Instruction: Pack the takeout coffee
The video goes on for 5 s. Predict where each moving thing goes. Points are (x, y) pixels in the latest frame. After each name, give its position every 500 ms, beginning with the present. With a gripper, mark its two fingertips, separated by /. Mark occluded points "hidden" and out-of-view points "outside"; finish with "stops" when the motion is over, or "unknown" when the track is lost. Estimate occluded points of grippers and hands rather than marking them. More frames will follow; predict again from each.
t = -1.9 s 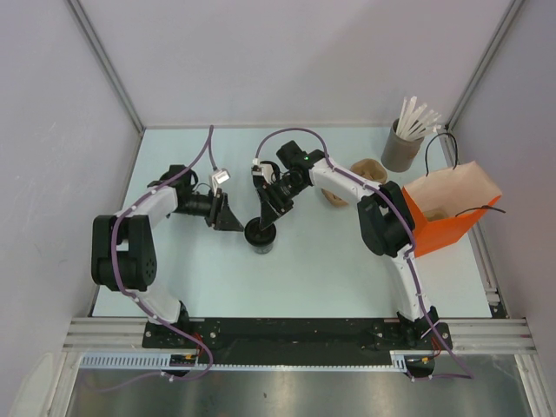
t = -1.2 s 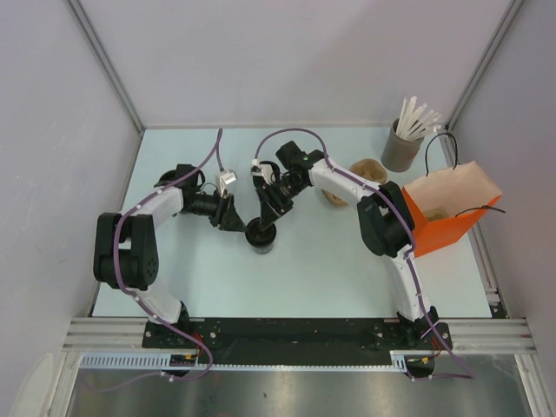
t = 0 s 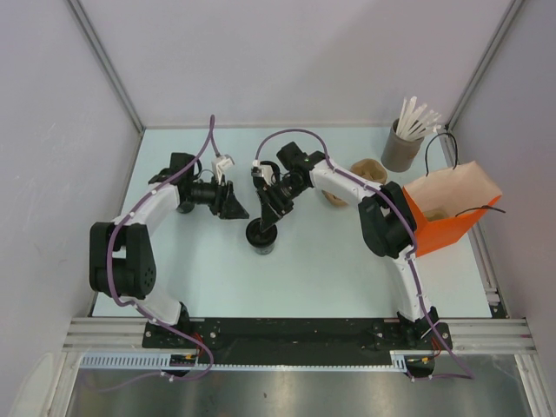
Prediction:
robot's left gripper: (243, 209)/(249, 215) (249, 214)/(254, 221) (254, 223)/(259, 229) stops
robot's right gripper: (262, 230)/(268, 225) (261, 224)/(268, 218) (266, 217)/(273, 212) (274, 212)/(279, 210) (271, 215)/(274, 214) (268, 219)/(270, 218) (268, 220)/(271, 219) (270, 223)/(272, 222) (269, 221)/(273, 218) (272, 219)/(276, 216) (278, 233)/(282, 231)

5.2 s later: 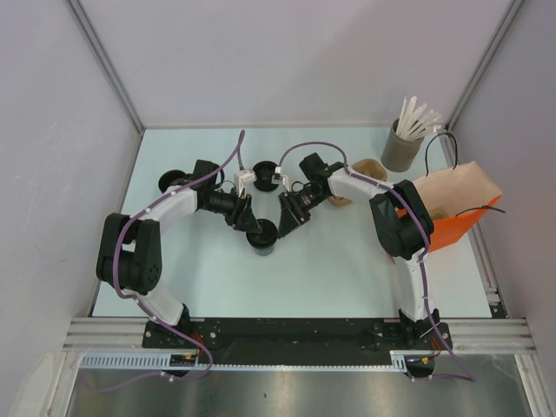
robot's left gripper: (257, 225)/(262, 231) (257, 225)/(262, 231) (257, 225)/(262, 231) (257, 225)/(262, 231) (257, 225)/(262, 231) (257, 226)/(261, 231) (257, 226)/(262, 231) (256, 225)/(261, 230) (255, 223)/(261, 230) (253, 218)/(260, 227) (246, 209)/(256, 217)
robot's right gripper: (278, 237)/(282, 235) (275, 237)/(279, 235) (275, 239)/(278, 237) (275, 240)/(279, 237) (275, 241)/(278, 239) (275, 241)/(278, 241) (276, 241)/(278, 242) (275, 237)/(280, 235) (272, 226)/(280, 222) (269, 223)/(276, 218) (268, 223)/(276, 218)

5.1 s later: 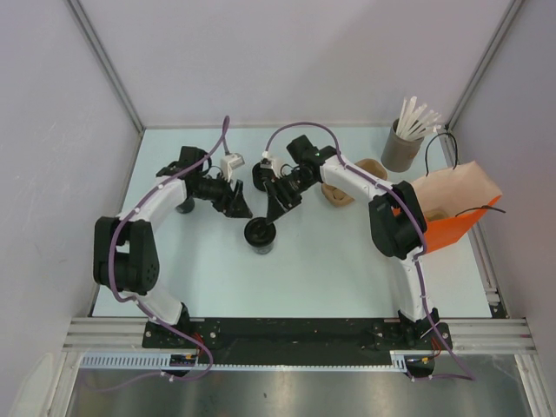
robot's left gripper: (242, 207)/(252, 215) (234, 216)/(244, 223) (252, 218)/(261, 227) (254, 218)/(263, 227) (256, 219)/(265, 228) (256, 221)/(264, 229) (256, 222)/(263, 230) (255, 218)/(264, 227) (245, 206)/(254, 214) (236, 217)/(245, 224) (237, 219)/(246, 225)
robot's right gripper: (267, 222)/(275, 217) (268, 210)/(276, 206) (269, 211)/(276, 209) (261, 214)/(266, 211) (261, 219)/(264, 217) (261, 222)/(264, 221) (260, 222)/(263, 221) (263, 216)/(270, 213) (265, 217)/(272, 215) (258, 225)/(266, 222) (254, 227)/(260, 224)

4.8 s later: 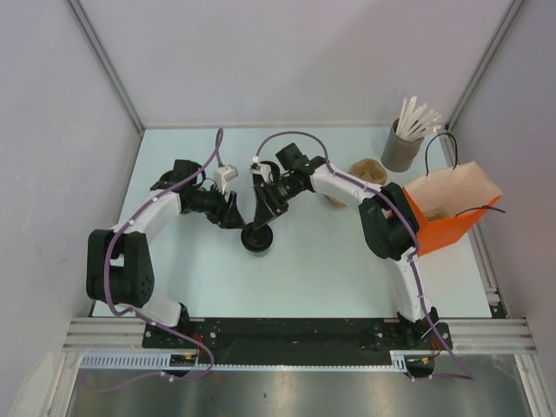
robot's left gripper: (237, 218)/(246, 225) (237, 219)/(246, 226) (237, 220)/(246, 228) (238, 220)/(245, 228) (237, 229)/(245, 237) (241, 236)/(248, 245) (242, 238)/(250, 247) (242, 239)/(249, 246) (235, 225)/(241, 231) (236, 230)/(242, 236) (240, 235)/(242, 236)

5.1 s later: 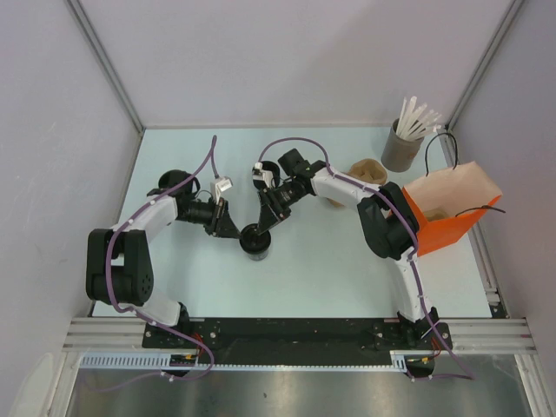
robot's left gripper: (240, 235)/(242, 237) (235, 220)/(239, 224) (242, 222)/(246, 226) (243, 225)/(247, 229) (237, 223)/(242, 227) (233, 230)/(236, 235) (238, 239)/(241, 244) (239, 239)/(242, 244) (239, 241)/(241, 244) (238, 231)/(242, 238) (244, 226)/(247, 236)

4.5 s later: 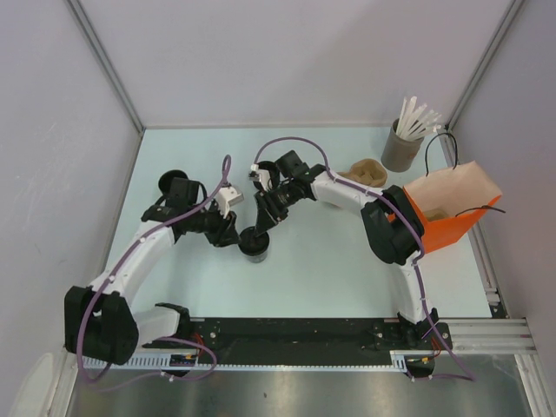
robot's left gripper: (237, 234)/(242, 240) (245, 227)/(248, 237) (226, 206)/(236, 239) (247, 246)/(247, 271) (254, 256)/(253, 267) (254, 254)/(254, 266) (254, 255)/(254, 259) (254, 255)/(254, 258) (254, 257)/(254, 258) (249, 244)/(251, 254) (238, 243)/(239, 249)

